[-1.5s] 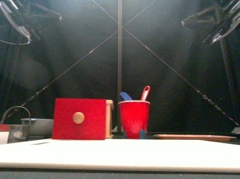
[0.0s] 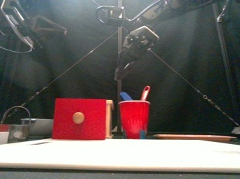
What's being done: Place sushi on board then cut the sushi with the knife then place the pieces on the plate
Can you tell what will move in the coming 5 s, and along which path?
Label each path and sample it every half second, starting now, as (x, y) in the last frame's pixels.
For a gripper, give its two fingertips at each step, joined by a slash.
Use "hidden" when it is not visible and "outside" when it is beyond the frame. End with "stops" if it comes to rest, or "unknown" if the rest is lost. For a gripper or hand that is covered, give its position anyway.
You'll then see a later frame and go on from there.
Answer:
green toy sushi roll: hidden hidden hidden hidden hidden hidden hidden hidden (77, 103) (88, 83) (105, 71)
left gripper: (66, 31)/(65, 34) (66, 31)/(65, 34) (66, 36)/(66, 38) (65, 36)/(64, 38) (64, 37)/(63, 39) (63, 37)/(62, 39) (63, 38)/(62, 40) (62, 38)/(62, 40) (62, 39)/(61, 41) (63, 40)/(62, 42) (62, 42)/(61, 44)
right gripper: (116, 79)/(118, 80) (101, 82)/(104, 83) (87, 83)/(90, 84) (84, 88)/(90, 89) (82, 92)/(91, 94) (79, 95)/(91, 98) (78, 102)/(86, 104) (77, 97)/(84, 99) (75, 89)/(83, 91) (87, 66)/(93, 69) (110, 54)/(104, 56)

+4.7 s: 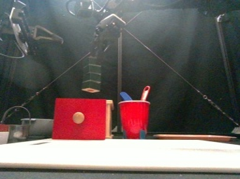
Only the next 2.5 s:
green toy sushi roll: (92, 74) (115, 72) (133, 83) (140, 99) (135, 108) (136, 110)
left gripper: (63, 40)/(62, 42) (62, 42)/(61, 44) (62, 41)/(61, 43) (62, 41)/(61, 43) (62, 45)/(61, 47) (62, 47)/(61, 49)
right gripper: (91, 57)/(97, 59) (120, 56)/(114, 56) (138, 67)/(132, 67) (145, 82)/(141, 82) (140, 93)/(137, 92) (143, 95)/(138, 93)

